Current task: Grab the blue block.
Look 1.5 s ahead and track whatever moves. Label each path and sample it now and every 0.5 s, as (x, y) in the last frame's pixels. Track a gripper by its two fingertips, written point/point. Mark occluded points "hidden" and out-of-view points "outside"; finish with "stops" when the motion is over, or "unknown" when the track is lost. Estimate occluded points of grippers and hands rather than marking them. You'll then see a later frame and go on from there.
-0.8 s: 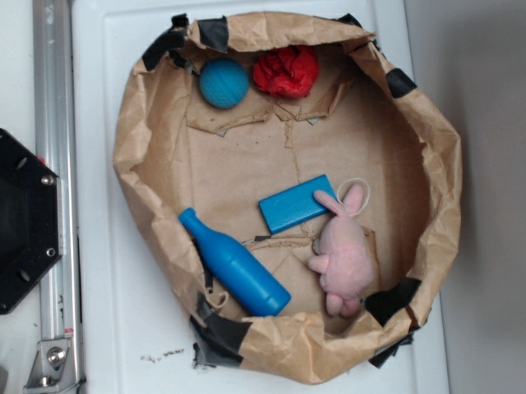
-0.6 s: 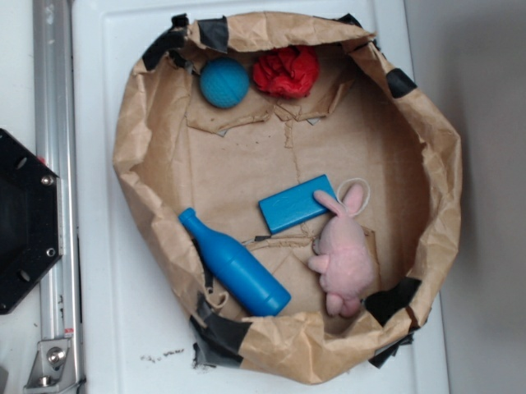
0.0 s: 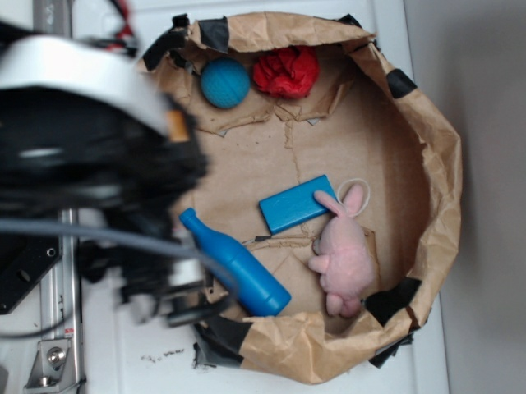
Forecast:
pink plush bunny: (344, 254) (344, 254) (362, 252) (367, 249)
black robot gripper: (136, 238)/(160, 176) (259, 235)/(249, 173) (315, 231)/(300, 179) (324, 229)/(310, 180)

